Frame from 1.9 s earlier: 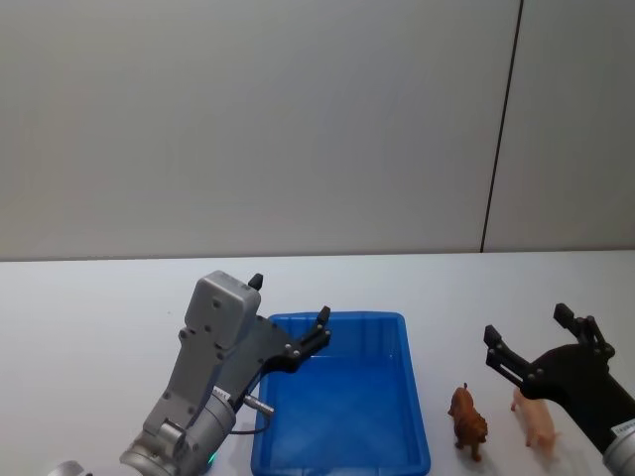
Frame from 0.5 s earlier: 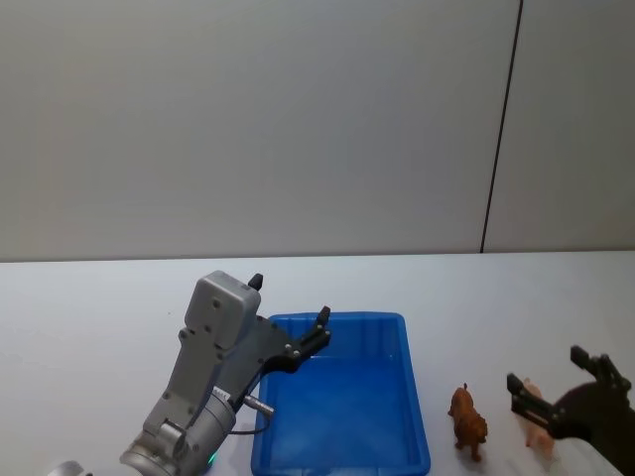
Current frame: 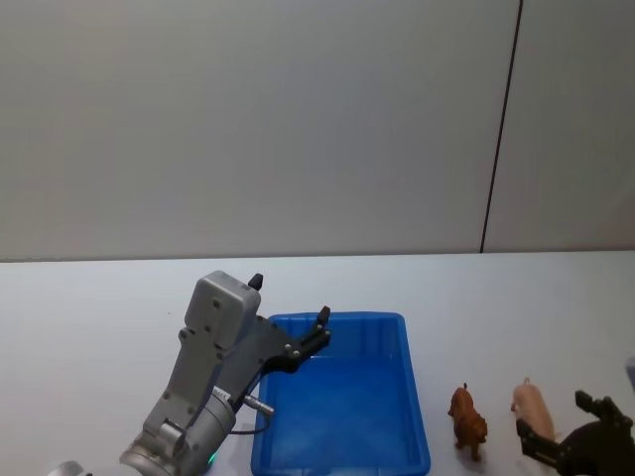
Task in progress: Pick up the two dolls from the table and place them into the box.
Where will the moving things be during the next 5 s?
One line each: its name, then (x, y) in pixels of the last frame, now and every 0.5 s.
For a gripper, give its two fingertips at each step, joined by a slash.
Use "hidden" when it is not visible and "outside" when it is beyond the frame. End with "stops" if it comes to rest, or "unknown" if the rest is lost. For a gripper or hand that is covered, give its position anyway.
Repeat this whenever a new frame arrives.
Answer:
pink toy pig: (534, 416) (534, 416) (530, 405) (516, 354) (455, 313) (348, 390) (331, 395) stops
brown toy lion: (467, 421) (467, 421) (467, 421) (467, 421) (467, 421) (467, 421) (467, 421) (467, 421) (467, 421) (468, 416) (471, 403)
robot's right gripper: (521, 428)/(576, 400) (517, 435)/(559, 416) (526, 418)/(546, 411) (511, 369)/(532, 360) (451, 331)/(469, 319) (378, 342)/(406, 321) (378, 351)/(426, 315) (430, 370)/(481, 334) (453, 412)/(504, 377) (457, 424)/(494, 400) (462, 421)/(482, 408)

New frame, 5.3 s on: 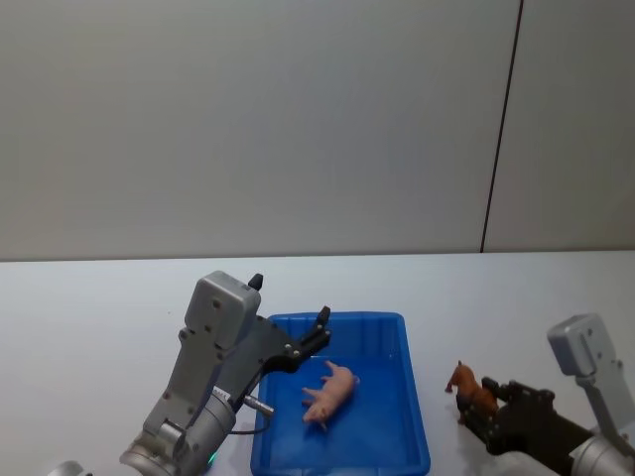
brown toy lion: (473, 395) (434, 352) (369, 362) (309, 426) (314, 442) stops
small blue toy: (192, 453) (192, 453) (192, 453) (192, 453) (192, 453) (192, 453) (192, 453) (192, 453) (192, 453) (203, 437) (231, 395)
robot's left gripper: (258, 276)/(322, 307) (258, 276)/(322, 307) (258, 276)/(322, 307) (258, 276)/(322, 307) (258, 276)/(322, 307) (244, 279)/(308, 310) (180, 327)/(247, 353) (149, 385)/(213, 409) (151, 420)/(210, 447) (162, 432)/(207, 455) (164, 394)/(192, 409)
robot's right gripper: (462, 400)/(483, 387) (439, 345)/(460, 329) (374, 351)/(401, 326) (367, 373)/(411, 327) (419, 374)/(465, 328) (443, 374)/(490, 329) (450, 374)/(497, 330) stops

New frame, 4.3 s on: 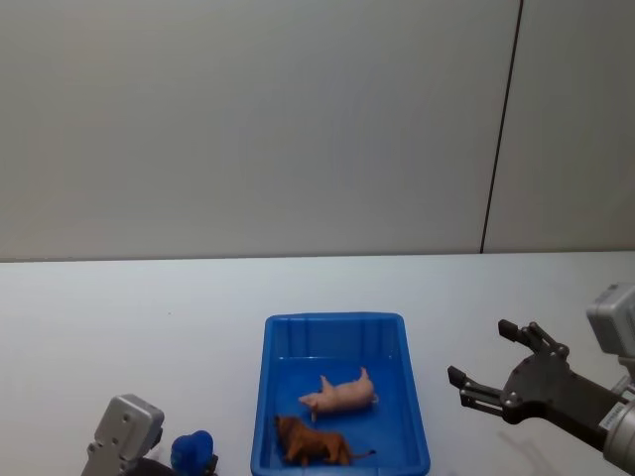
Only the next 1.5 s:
small blue toy: (192, 453) (220, 412) (247, 371) (275, 329)
robot's left gripper: (157, 431)/(210, 458) (165, 420)/(196, 436) (179, 351)/(204, 366) (260, 310)/(289, 332)

